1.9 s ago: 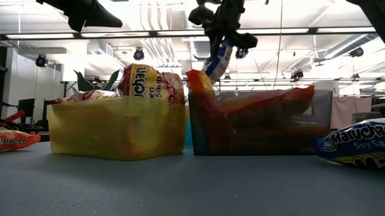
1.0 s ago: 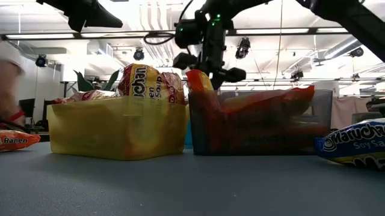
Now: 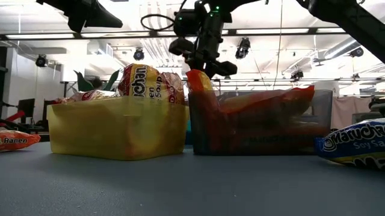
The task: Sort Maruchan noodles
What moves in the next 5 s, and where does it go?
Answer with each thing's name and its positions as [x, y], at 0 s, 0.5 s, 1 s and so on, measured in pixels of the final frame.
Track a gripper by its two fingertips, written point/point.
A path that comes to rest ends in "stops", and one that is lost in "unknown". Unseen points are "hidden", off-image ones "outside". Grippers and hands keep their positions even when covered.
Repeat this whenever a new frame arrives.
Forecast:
robot's left gripper: [121, 23]/[121, 25] [121, 23]/[121, 25] [121, 24]/[121, 25] [121, 24]/[121, 25] [121, 24]/[122, 25] [121, 24]/[122, 25] [126, 22]/[126, 21] [132, 32]/[133, 30] [88, 58]/[89, 56] outside outside
robot's right gripper: [194, 93]/[198, 94] [177, 83]/[180, 84] [175, 122]/[177, 121] [176, 124]/[179, 123] [187, 124]/[190, 123] [186, 102]/[188, 102] [205, 65]/[206, 66] [237, 38]/[237, 38] [247, 8]/[247, 9] stops

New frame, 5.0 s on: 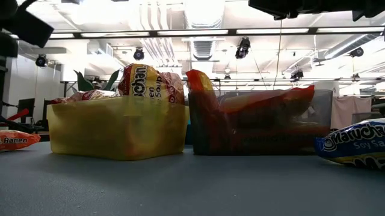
orange chicken ramen packet: [13, 140] [13, 140] [12, 139] [15, 139] [28, 143] [37, 147] [37, 147] [37, 147] [37, 147] [36, 144] [26, 147]
robot's left gripper: outside outside outside outside outside outside [1, 63]/outside outside outside outside outside
robot's right gripper: [247, 9]/[246, 9] [247, 9]/[246, 9] [247, 9]/[246, 10] [247, 9]/[246, 10] [247, 9]/[246, 9] [247, 9]/[246, 10] [246, 6]/[246, 7] outside outside [178, 20]/[180, 27] [119, 82]/[125, 88]

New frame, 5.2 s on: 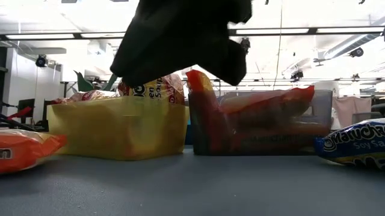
orange chicken ramen packet: [20, 151] [20, 151] [22, 150] [22, 150] [19, 138] [12, 132] [10, 126] [8, 119] [7, 113] [7, 88] [30, 15]
robot's right gripper: [121, 87]/[127, 92] [121, 146]/[127, 147] [74, 128]/[87, 136] [28, 124]/[83, 163] outside/[38, 147] outside/[17, 149] outside/[17, 129] outside/[9, 124] outside/[5, 119] outside outside/[71, 8]

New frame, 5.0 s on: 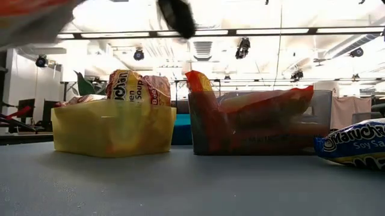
orange chicken ramen packet: [30, 15] [202, 18] [256, 54] [255, 70] [260, 83] [264, 87] [266, 87] stops
robot's right gripper: outside/[71, 8] outside [272, 30]/[276, 33] [264, 60]/[273, 64] [269, 55]/[283, 61] [276, 37]/[287, 43] [255, 80]/[264, 82] [252, 59]/[259, 61] [252, 24]/[256, 30] outside outside

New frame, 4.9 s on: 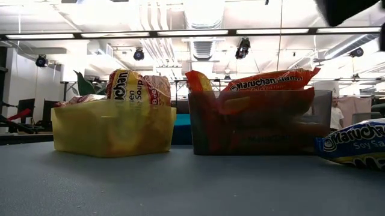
blue soy sauce ramen packet: [360, 145] [360, 145] [360, 146] [354, 148] [335, 148] [317, 148] [310, 148] stops
robot's left gripper: outside outside outside outside outside outside outside outside [224, 41]/[232, 58] [253, 87]/[259, 123] [279, 124]/[281, 158]
robot's right gripper: outside outside [376, 141]/outside [358, 154]/[364, 146] [316, 126]/[316, 126] [220, 101]/[220, 101] [320, 32]/[320, 32] [384, 114]/[384, 114] outside outside outside

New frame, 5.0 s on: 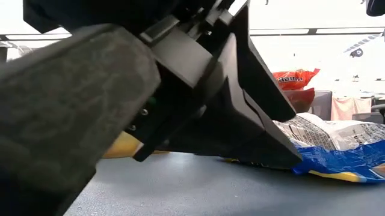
blue soy sauce ramen packet: [310, 148] [314, 142] [319, 136] [311, 126] [307, 121] [315, 128] [290, 103] [277, 100] [277, 101] [273, 101] [264, 97]
robot's left gripper: [279, 124]/[281, 158] [295, 130]/[297, 154] [290, 121]/[290, 121] [283, 101]/[283, 101] [282, 94]/[282, 94] [286, 77]/[287, 77] outside outside [229, 29]/[241, 10] [253, 64]/[269, 57] [259, 62]/[260, 62]
robot's right gripper: outside outside outside outside [354, 119]/[321, 102] [332, 152]/[321, 142] [298, 82]/[298, 82] [269, 70]/[269, 70] [268, 71]/[268, 71] [267, 69]/[267, 69] [258, 44]/[252, 50]

